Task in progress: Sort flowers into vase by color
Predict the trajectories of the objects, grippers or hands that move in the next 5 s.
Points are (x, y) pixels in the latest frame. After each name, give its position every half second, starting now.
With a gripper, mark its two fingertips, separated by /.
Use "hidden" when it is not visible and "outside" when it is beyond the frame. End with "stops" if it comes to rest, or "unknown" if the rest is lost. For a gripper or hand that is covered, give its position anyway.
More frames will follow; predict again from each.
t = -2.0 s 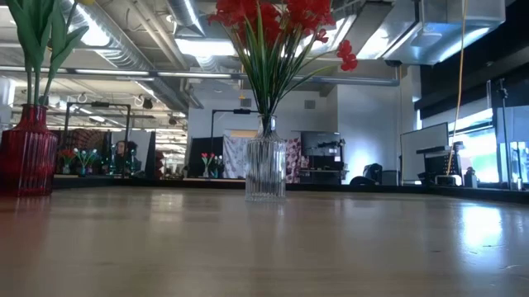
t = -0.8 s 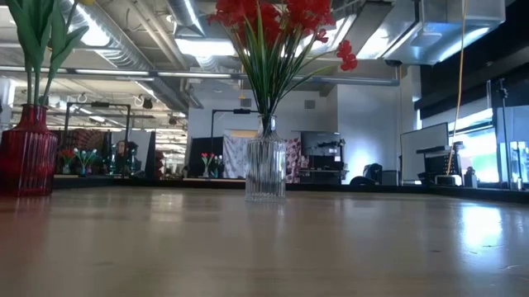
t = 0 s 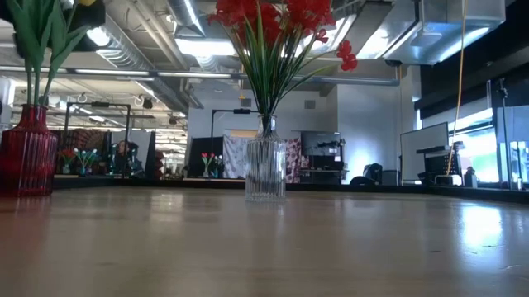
robot's left gripper: (101, 45)/(102, 44) (80, 64)/(82, 63) (83, 81)/(85, 80) (91, 105)/(93, 104) (90, 103)/(92, 101) (86, 100)/(88, 99) (87, 101)/(89, 101) (88, 104)/(90, 103) (73, 98)/(74, 97) (83, 101)/(84, 99) (102, 105)/(103, 103)

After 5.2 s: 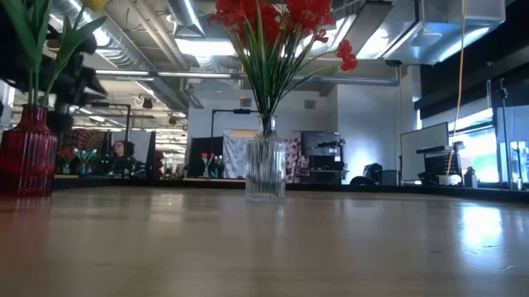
robot's left gripper: (106, 97)/(106, 96) (111, 96)/(111, 94) (109, 101)/(110, 99) (115, 100)/(115, 98) stops
robot's right gripper: outside outside outside outside outside (369, 44)/(368, 50) (416, 34)/(416, 34) (422, 49)/(422, 49) (419, 66)/(418, 66) stops

